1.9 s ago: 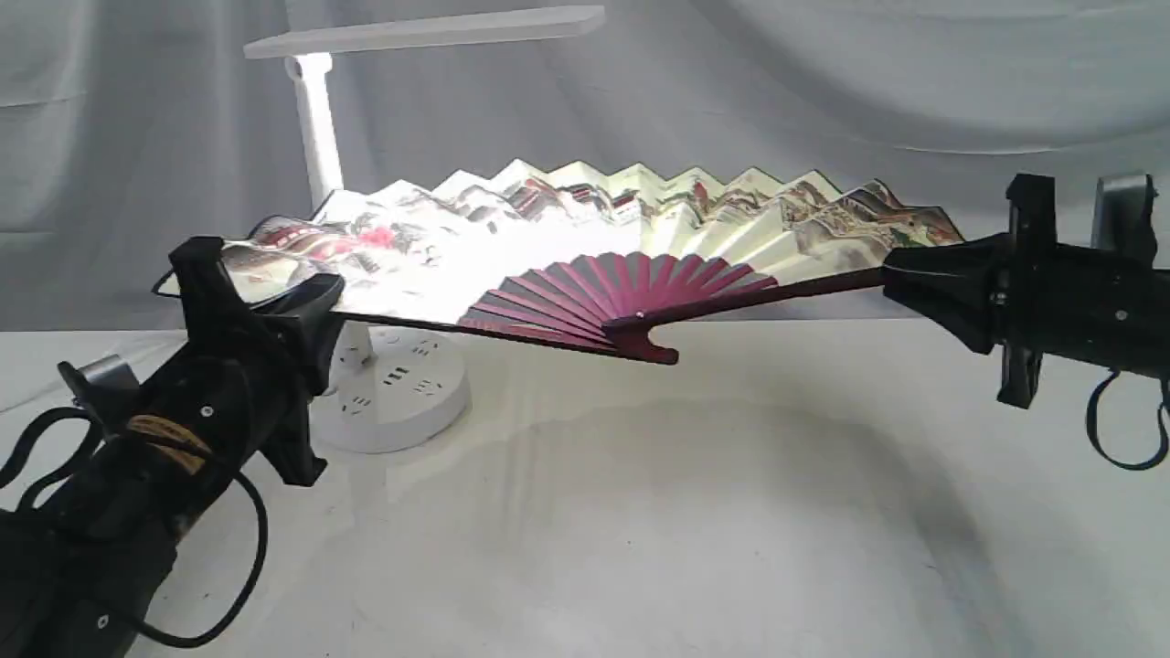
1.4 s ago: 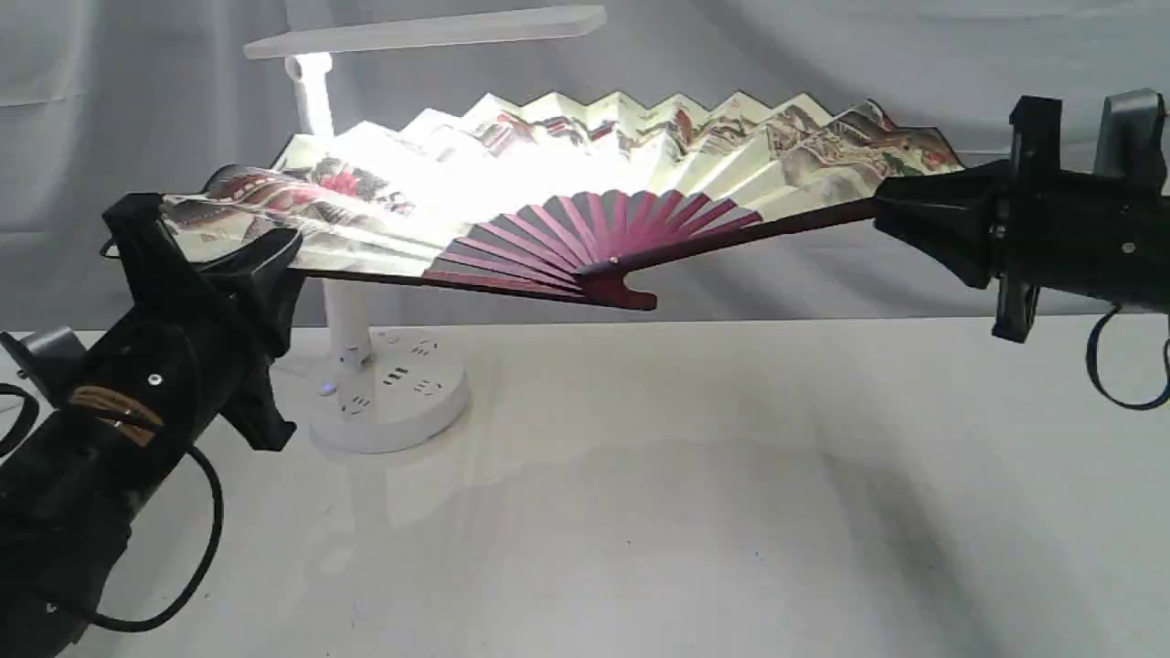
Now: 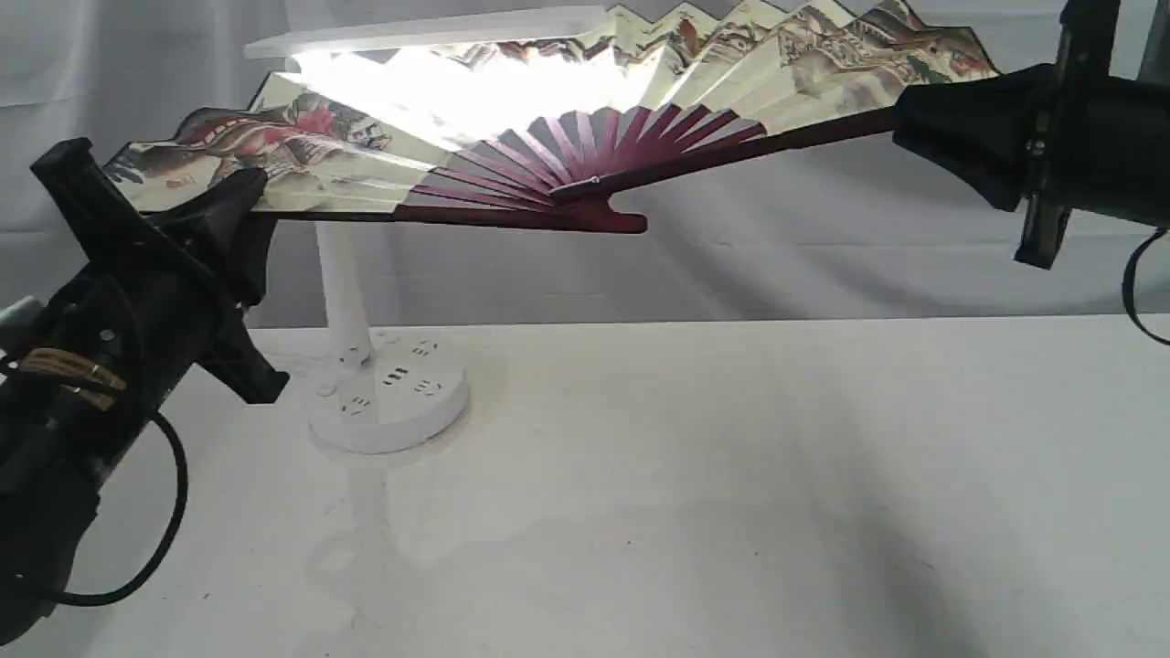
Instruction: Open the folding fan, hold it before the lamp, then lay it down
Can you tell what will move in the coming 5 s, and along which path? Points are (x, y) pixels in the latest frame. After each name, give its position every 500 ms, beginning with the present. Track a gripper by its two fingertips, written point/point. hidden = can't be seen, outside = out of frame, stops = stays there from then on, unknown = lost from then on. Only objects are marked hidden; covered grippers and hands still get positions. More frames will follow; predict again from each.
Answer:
painted folding fan: (563, 113) (562, 113) (561, 113) (561, 113) (561, 113) (562, 117) (571, 153) (591, 245) (609, 319) (657, 386) (704, 409)
robot's left gripper: (265, 183)/(259, 175) (263, 180)/(256, 172) (263, 180)/(256, 172) (263, 180)/(256, 172) (261, 180)/(255, 171) (262, 180)/(255, 172) (276, 206)/(271, 197) (318, 277)/(315, 269) (359, 349)/(358, 345) (425, 421)/(425, 417) (488, 414)/(488, 411)
robot's right gripper: (894, 108)/(894, 129) (895, 107)/(894, 128) (895, 107)/(894, 128) (895, 107)/(894, 128) (895, 107)/(894, 128) (896, 109)/(896, 130) (898, 125)/(900, 145) (897, 227)/(902, 246) (925, 297)/(933, 315) (938, 381)/(947, 400) (990, 426)/(1000, 448)

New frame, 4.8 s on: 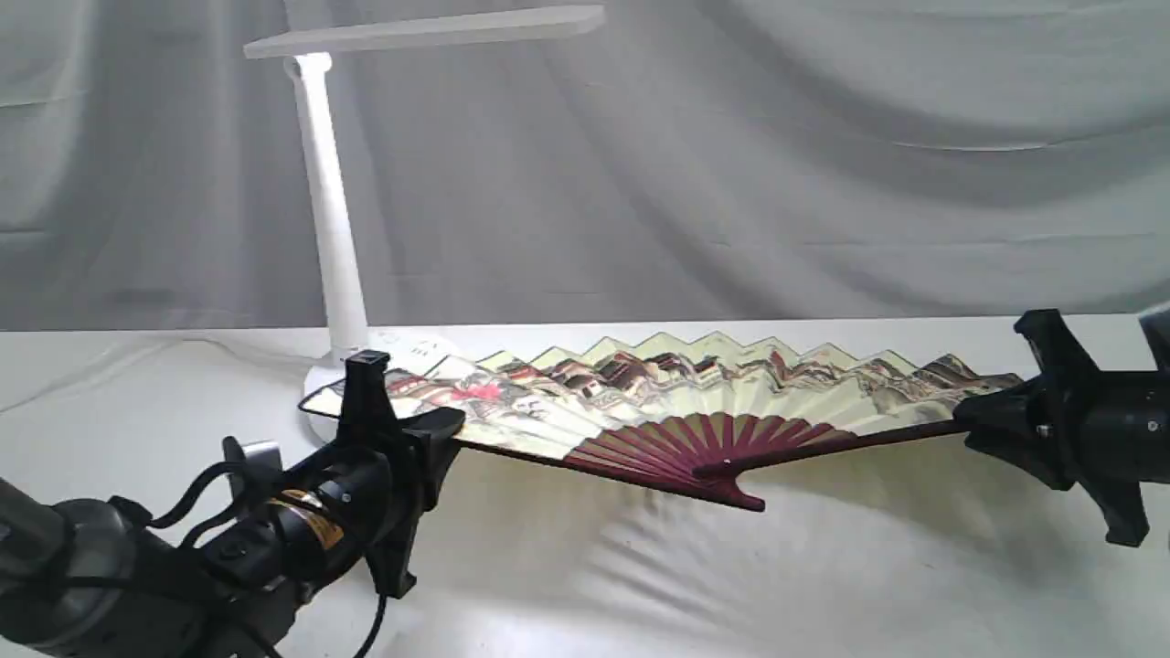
painted folding fan: (686, 411) (731, 405) (763, 403) (798, 409) (826, 419) (837, 427) (834, 430) stops
robot's left gripper: (462, 420)/(461, 417) (522, 404)/(522, 401) (551, 407)/(551, 404) (570, 408)/(569, 396) (578, 414)/(574, 361) (551, 414)/(560, 361) (517, 436)/(545, 387) (460, 432)/(502, 393) (378, 334)/(430, 309) (97, 292)/(151, 296) (180, 411)/(180, 411)
robot's right gripper: (955, 417)/(966, 438) (1023, 432)/(1033, 454) (1041, 447)/(1051, 469) (1070, 451)/(1081, 473) (1075, 453)/(1119, 521) (1079, 431)/(1127, 501) (1124, 448)/outside (1094, 461)/(1162, 520) (950, 438)/(1013, 471) (991, 418)/(1040, 432) (991, 489)/(1014, 492)

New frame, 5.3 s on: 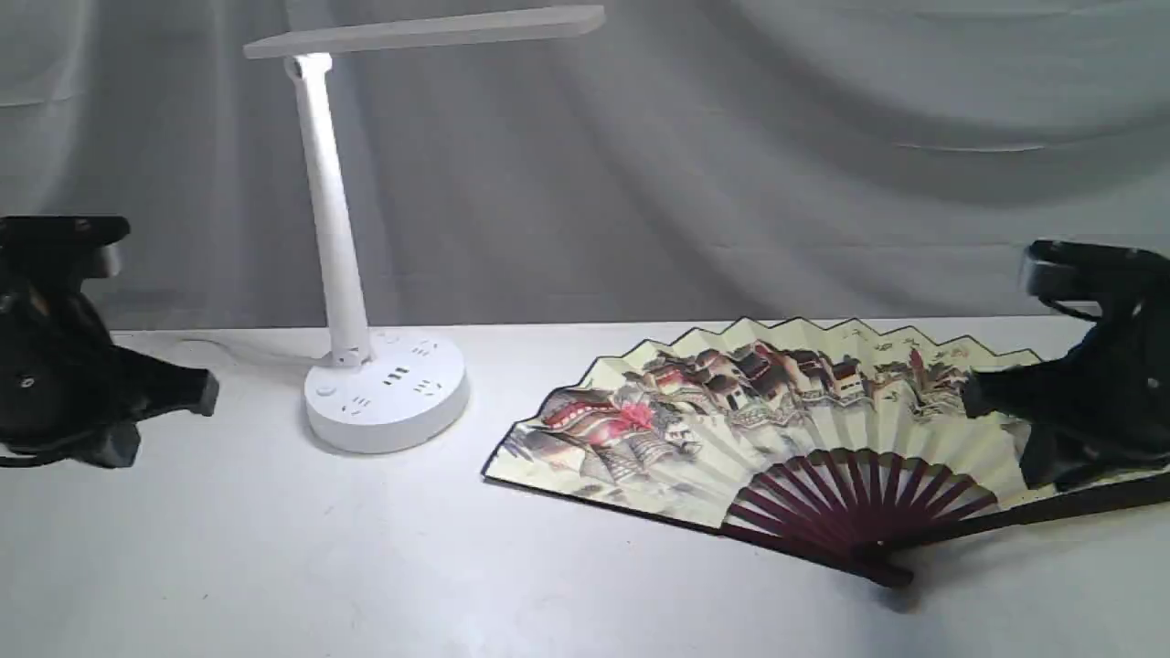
robot's left gripper: (126, 449)/(126, 449) (60, 499)/(60, 499) (59, 499)/(59, 499) (41, 460)/(41, 460) (27, 450)/(27, 450) outside outside outside outside outside outside
robot's right gripper: (1028, 479)/(1052, 481) (1057, 474)/(1066, 474) (1106, 477)/(1106, 477) (1112, 458)/(1112, 458) (1070, 382)/(1070, 382) (1097, 339)/(1097, 339) outside outside outside outside outside

